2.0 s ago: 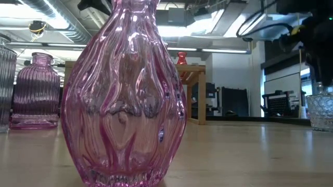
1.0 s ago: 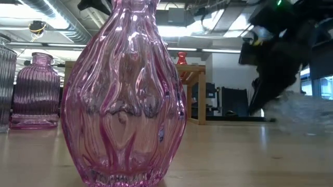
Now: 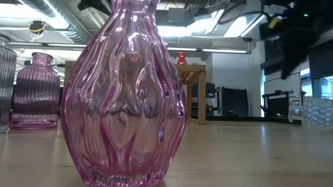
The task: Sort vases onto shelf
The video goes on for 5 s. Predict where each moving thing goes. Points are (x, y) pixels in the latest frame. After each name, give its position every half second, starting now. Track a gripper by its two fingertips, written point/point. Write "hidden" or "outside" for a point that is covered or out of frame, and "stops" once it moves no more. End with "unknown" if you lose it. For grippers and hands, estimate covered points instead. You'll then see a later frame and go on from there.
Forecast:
clear textured glass vase: (318, 112) (310, 113) (304, 114) (298, 114) (292, 114) (259, 94) (209, 46) (163, 30) (142, 42) (138, 49) (137, 51)
robot's right gripper: (278, 77)/(278, 77) (302, 106)/(304, 107) (284, 105)/(288, 107) (283, 103)/(289, 112) (286, 128)/(288, 131) (261, 119)/(265, 124) (185, 15)/(187, 32) (157, 12)/(159, 26) (124, 29)/(131, 38) (125, 46)/(136, 53) (125, 44)/(135, 51)

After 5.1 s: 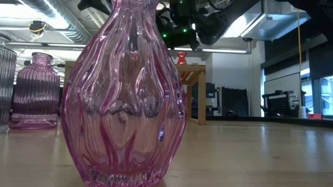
red ribbed glass vase: hidden hidden hidden hidden hidden hidden hidden hidden (282, 44) (244, 46) (197, 49)
robot's right gripper: (124, 43)/(135, 49) (125, 43)/(137, 47) (137, 7)/(148, 14) outside outside outside outside outside (305, 49)/(301, 58) (206, 16)/(210, 22) (181, 40)/(183, 44)

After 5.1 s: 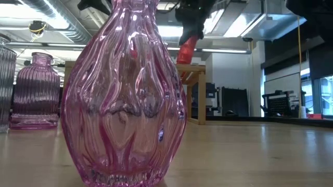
robot's right gripper: (180, 44)/(183, 48) (179, 52)/(181, 55) (178, 52)/(181, 55) (178, 51)/(181, 55) (179, 52)/(182, 56) (186, 54)/(189, 57) (188, 35)/(192, 38) (171, 25)/(172, 26) (170, 37)/(170, 38) (175, 40)/(175, 40) (164, 23)/(164, 23)

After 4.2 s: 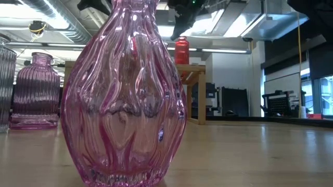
pink wavy bulbous vase: (125, 95) (125, 95) (125, 95) (125, 95) (125, 95) (125, 95) (125, 95) (125, 95) (125, 95) (125, 95) (107, 68)
robot's right gripper: (172, 39)/(172, 39) (174, 40)/(174, 40) (153, 6)/(153, 6) (154, 8)/(148, 18) (195, 4)/(181, 18) outside (290, 12)/(252, 33) (240, 84)/(213, 92) (194, 9)/(156, 38) (151, 6)/(119, 37) outside/(85, 22)

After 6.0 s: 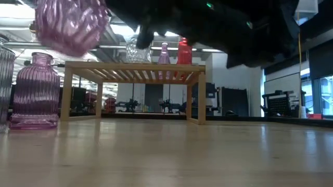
pink wavy bulbous vase: (72, 15) (111, 25) (149, 36) (162, 49) (163, 52) stops
robot's right gripper: outside outside (148, 19)/(151, 19) (160, 36)/(162, 36) (157, 44)/(160, 44) (154, 46)/(163, 46) (151, 42)/(163, 40) (157, 15)/(167, 9) outside outside (152, 32)/(152, 32)

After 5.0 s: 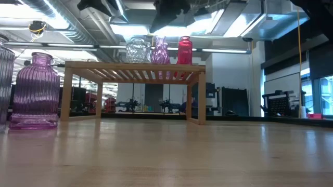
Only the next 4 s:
robot's right gripper: (152, 32)/(152, 32) (155, 48)/(155, 48) (156, 56)/(156, 56) (156, 58)/(156, 58) (156, 33)/(156, 33) (167, 50)/(167, 50) (164, 59)/(164, 59) (161, 51)/(161, 51) outside

